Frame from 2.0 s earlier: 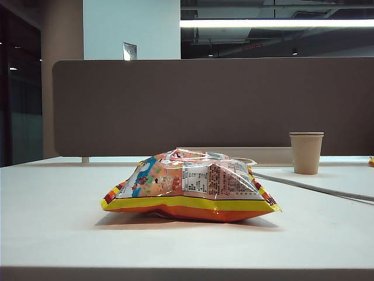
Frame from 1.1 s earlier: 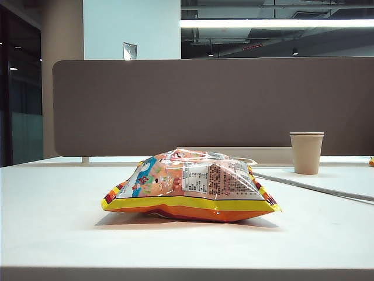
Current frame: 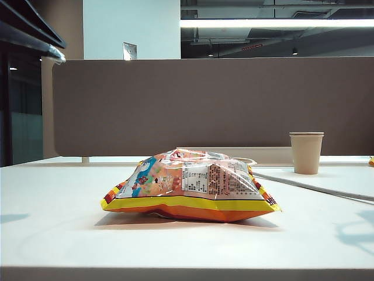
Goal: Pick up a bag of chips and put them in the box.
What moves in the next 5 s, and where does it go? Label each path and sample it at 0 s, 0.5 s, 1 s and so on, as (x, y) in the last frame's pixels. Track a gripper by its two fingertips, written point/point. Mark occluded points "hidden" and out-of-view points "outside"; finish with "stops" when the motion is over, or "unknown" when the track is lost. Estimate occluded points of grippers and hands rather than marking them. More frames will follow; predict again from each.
colorful bag of chips: (191, 187) (191, 187) (191, 187) (191, 187) (191, 187) (191, 187) (193, 187) (200, 188) stops
robot's left gripper: (62, 52)/(66, 44) (68, 84)/(71, 78) (107, 118)/(110, 111) (115, 156)/(123, 140) (119, 188)/(136, 152) (125, 186)/(143, 145) (134, 181)/(148, 137) (142, 189)/(160, 149) (147, 198)/(163, 160) (148, 199)/(164, 169) (152, 193)/(161, 177)
robot's right gripper: outside (317, 109)/(317, 109) (279, 122)/(280, 122) (263, 137)/(264, 138) (258, 132)/(259, 132) (258, 130)/(258, 131) (250, 119)/(250, 119) (247, 116)/(247, 116) stops

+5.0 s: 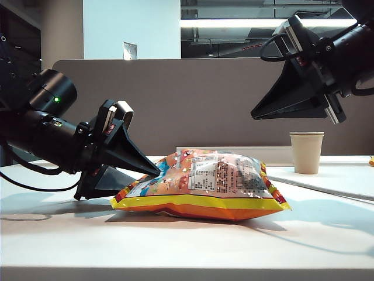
colorful bag of chips: (202, 187) (205, 186) (205, 173) (204, 151) (199, 142) (193, 129) (192, 128) (194, 131) (195, 137) (196, 143) (196, 146)
robot's left gripper: (152, 194)/(161, 177) (160, 178)/(163, 171) (164, 146)/(165, 143) (168, 117)/(168, 116) (167, 110)/(168, 109) (163, 107)/(163, 106) (167, 110)/(167, 109) (167, 114)/(168, 113) (167, 124)/(168, 123) (167, 132)/(168, 129) (160, 141)/(167, 125)
robot's right gripper: (247, 116)/(248, 116) (247, 116)/(248, 116) (248, 117)/(248, 117) (248, 117)/(248, 117) (249, 119)/(250, 119) (244, 101)/(245, 101) (244, 94)/(244, 94) stops

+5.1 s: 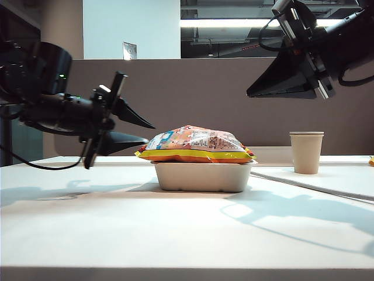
robot's left gripper: (153, 141)/(158, 128) (130, 64)/(140, 37) outside outside outside outside outside outside outside outside outside
robot's right gripper: (244, 93)/(244, 93) (249, 89)/(249, 89) outside outside outside outside outside outside outside outside outside

